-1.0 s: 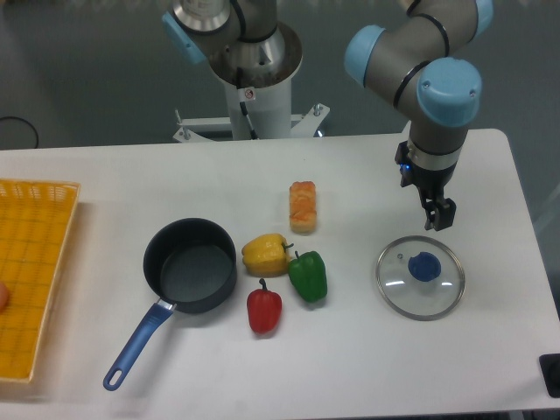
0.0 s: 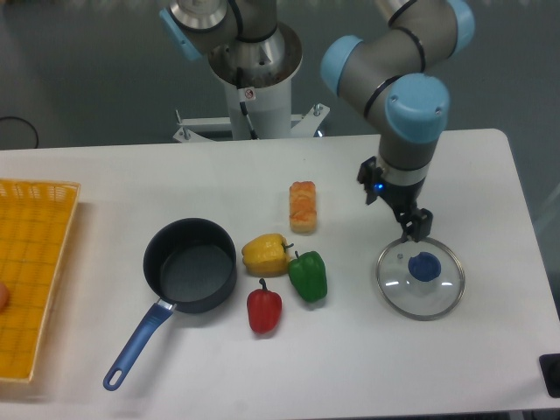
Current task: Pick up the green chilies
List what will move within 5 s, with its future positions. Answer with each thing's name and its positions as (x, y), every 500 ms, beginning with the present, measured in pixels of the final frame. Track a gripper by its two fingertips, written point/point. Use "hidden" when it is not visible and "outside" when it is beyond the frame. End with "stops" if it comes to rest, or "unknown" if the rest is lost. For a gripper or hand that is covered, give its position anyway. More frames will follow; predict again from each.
green bell pepper: (308, 276) (308, 276) (308, 276) (308, 276) (308, 276) (308, 276) (309, 277) (314, 278) (316, 278) (318, 278) (335, 271)
gripper: (405, 237)/(372, 203) (369, 256)/(329, 231) (355, 250)/(309, 238) (343, 264)/(296, 261) (333, 269)/(286, 269) (331, 275)/(285, 275) (334, 276)/(289, 277) (334, 277)/(294, 279) (329, 281)/(299, 283) (329, 282)/(300, 283) (343, 276)/(312, 273)

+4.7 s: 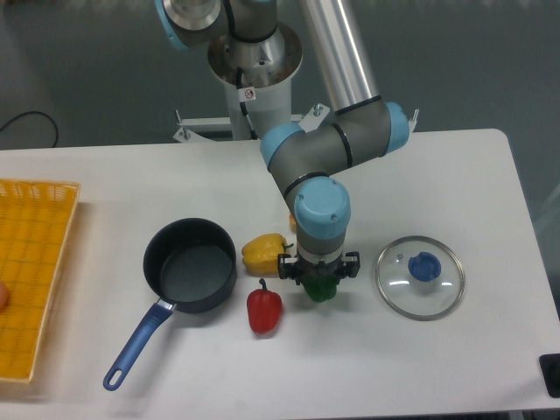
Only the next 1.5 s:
green bell pepper: (319, 278) (347, 266) (375, 253) (390, 246)
gripper: (331, 281)/(302, 282) (359, 272)/(329, 264) (393, 258)/(364, 245) (416, 247)/(388, 231)

